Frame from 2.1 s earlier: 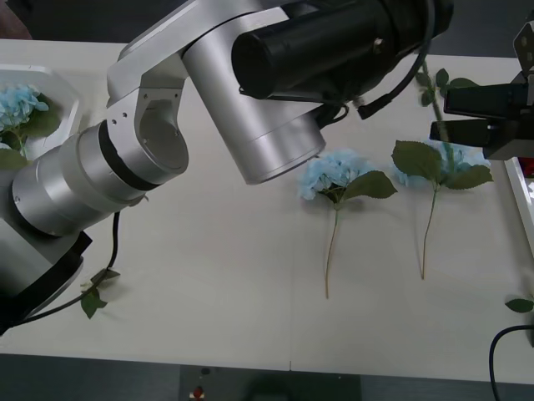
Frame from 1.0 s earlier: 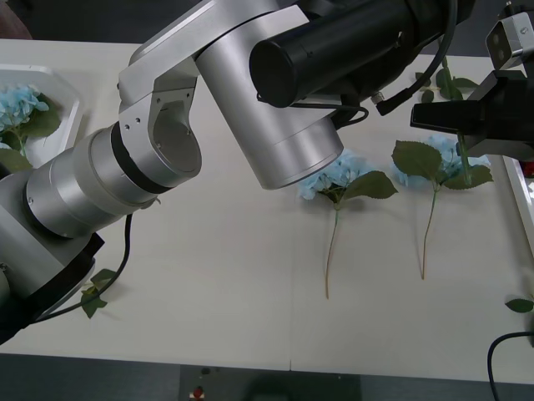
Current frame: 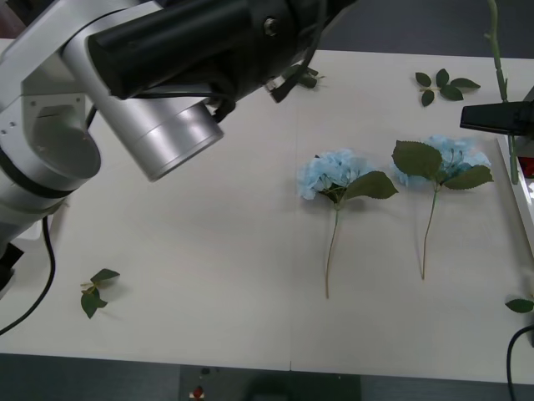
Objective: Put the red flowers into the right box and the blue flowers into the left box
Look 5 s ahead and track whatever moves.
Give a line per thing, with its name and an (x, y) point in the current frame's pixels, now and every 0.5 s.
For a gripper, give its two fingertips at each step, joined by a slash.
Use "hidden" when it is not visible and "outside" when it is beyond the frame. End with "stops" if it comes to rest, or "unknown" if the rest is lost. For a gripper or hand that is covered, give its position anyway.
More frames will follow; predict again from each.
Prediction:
red rose: (496, 54) (527, 50) hidden hidden hidden hidden hidden hidden hidden hidden hidden
robot's left gripper: outside/(315, 14) (252, 97)/(205, 103) (177, 142)/(131, 135) (212, 137)/(170, 122) (258, 187)/(242, 149) (260, 216)/(253, 166) stops
robot's right gripper: (464, 115)/(464, 115) outside outside outside outside outside (507, 174)/outside (444, 195)/(486, 202) (410, 209)/(450, 212) (409, 212)/(449, 216) (412, 213)/(437, 215)

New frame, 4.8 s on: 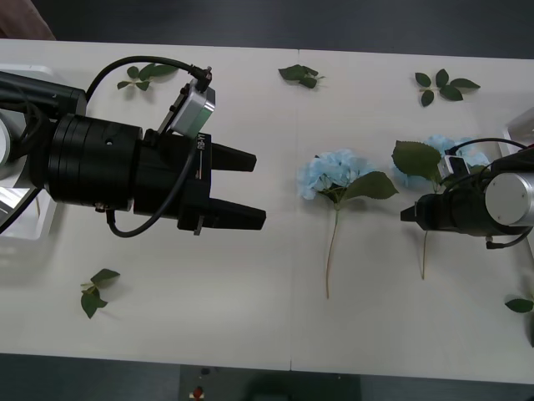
blue hydrangea: (438, 184) (434, 168) (430, 152) (419, 114) (387, 62) (361, 38) (341, 33) (329, 29) (329, 29) (293, 20) (143, 15)
robot's left gripper: (261, 217)/(254, 166) (261, 217)/(254, 166) (261, 217)/(254, 166) (261, 217)/(254, 166) (261, 217)/(254, 166) (274, 218)/(268, 171) (319, 190)/(304, 162) (354, 187)/(337, 171) (345, 178)/(345, 178) (341, 161)/(341, 161) (172, 104)/(172, 104)
robot's right gripper: (405, 216)/(444, 219) (425, 216)/(429, 216) (417, 200)/(417, 200) (413, 158)/(413, 158) (371, 123)/(371, 123) (324, 75)/(324, 75) (310, 73)/(310, 73) (310, 73)/(310, 73) (310, 73)/(310, 73) (314, 63)/(307, 81) (316, 60)/(306, 83)

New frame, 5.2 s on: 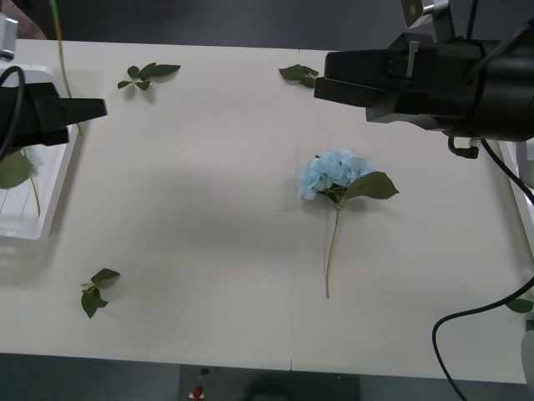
blue hydrangea: (56, 15) hidden (5, 117) (7, 121) (10, 128) (14, 135) (16, 138) (18, 139) hidden hidden hidden
blue hydrangea: (341, 199) (341, 199) (341, 199) (341, 199) (341, 199) (341, 199) (342, 200) (344, 193) (346, 154) (343, 105) (329, 43)
robot's left gripper: (97, 106)/(96, 106) outside outside outside outside (36, 140)/(19, 143) (127, 137)/(118, 136) (222, 153)/(208, 137) (246, 162)/(231, 132) (275, 167)/(255, 131) (275, 166)/(255, 131)
robot's right gripper: (326, 61)/(316, 83) (365, 108)/(364, 120) (347, 166)/(378, 182) (336, 206)/(378, 219) (329, 210)/(374, 217) (327, 218)/(370, 224) (326, 222)/(363, 226) (345, 227)/(345, 227) (344, 204)/(344, 204) (344, 141)/(344, 141) (320, 70)/(320, 70)

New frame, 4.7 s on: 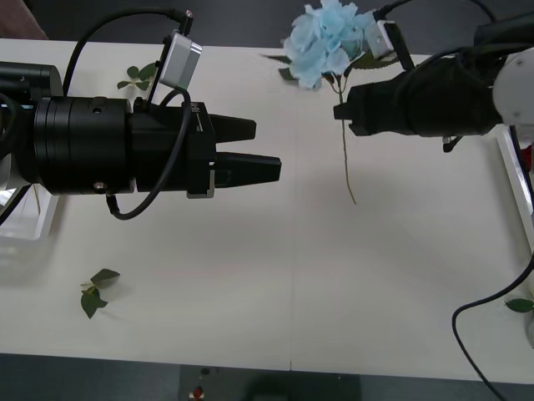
blue hydrangea: (336, 72) (324, 23) (320, 18) (320, 18) (319, 17) (317, 15) (203, 12) hidden hidden hidden hidden
robot's left gripper: (275, 166)/(255, 131) (275, 166)/(255, 131) (293, 132)/(271, 108) (322, 140)/(305, 124) (312, 131)/(311, 131) (310, 127)/(310, 127) (179, 112)/(179, 112) outside outside outside outside
robot's right gripper: (336, 110)/(336, 110) (309, 51)/(309, 51) (306, 41)/(306, 41) (306, 41)/(306, 41) (306, 41)/(306, 41) (303, 33)/(309, 47) (304, 38)/(310, 54) (342, 80)/(356, 74) (428, 149)/(432, 116) (487, 175)/(485, 129) (519, 175)/(513, 123)

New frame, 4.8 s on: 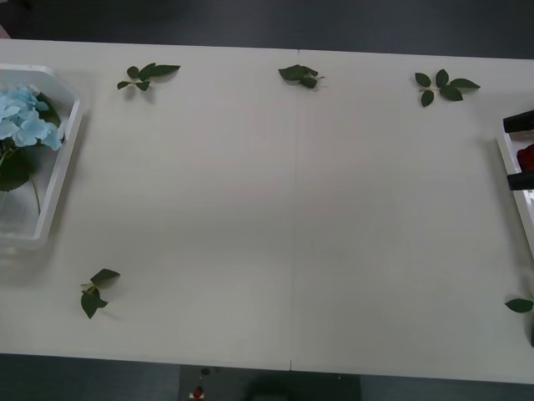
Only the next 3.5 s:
robot's left gripper: outside outside (36, 140)/(12, 124) (161, 130)/(143, 106) (200, 160)/(186, 125) (210, 207)/(202, 167) (209, 212)/(202, 172) (209, 212)/(202, 172)
robot's right gripper: (509, 177)/(505, 127) (521, 173)/(513, 120) stops

